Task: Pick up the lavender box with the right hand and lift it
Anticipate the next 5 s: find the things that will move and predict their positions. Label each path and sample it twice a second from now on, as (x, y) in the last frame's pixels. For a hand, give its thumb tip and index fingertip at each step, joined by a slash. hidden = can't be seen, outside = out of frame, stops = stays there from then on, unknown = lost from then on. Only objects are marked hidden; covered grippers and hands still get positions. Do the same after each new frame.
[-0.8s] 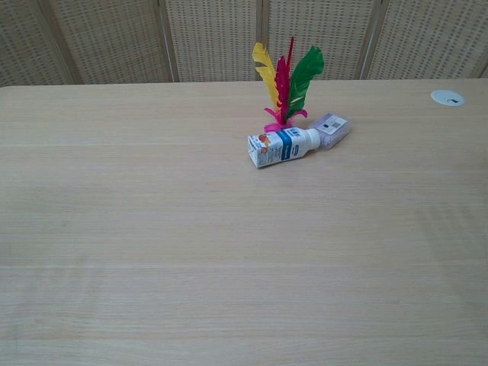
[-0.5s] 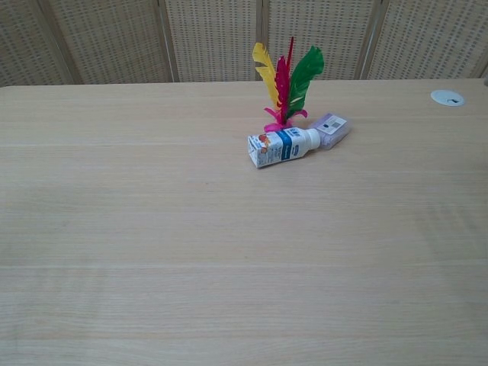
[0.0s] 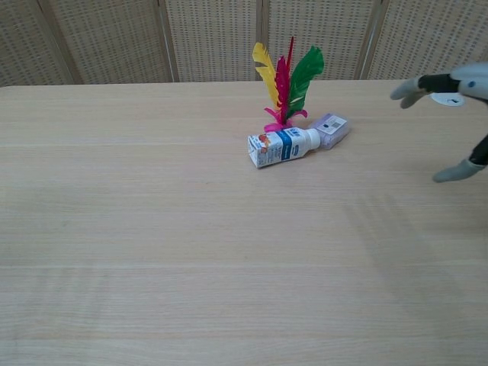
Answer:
lavender box: (329, 131) (329, 131) (329, 131) (329, 131) (345, 140) (386, 157) (386, 157) (386, 157) (386, 157) (384, 158) (390, 144)
right robot hand: (434, 179)/(391, 97) (361, 166)/(335, 112) (316, 150)/(301, 114) (322, 157)/(307, 124) (345, 172)/(327, 138) (427, 185)/(409, 149) (401, 166)/(390, 130) (382, 164)/(374, 127) (388, 175)/(371, 133) (389, 179)/(370, 138) (396, 165)/(374, 125)

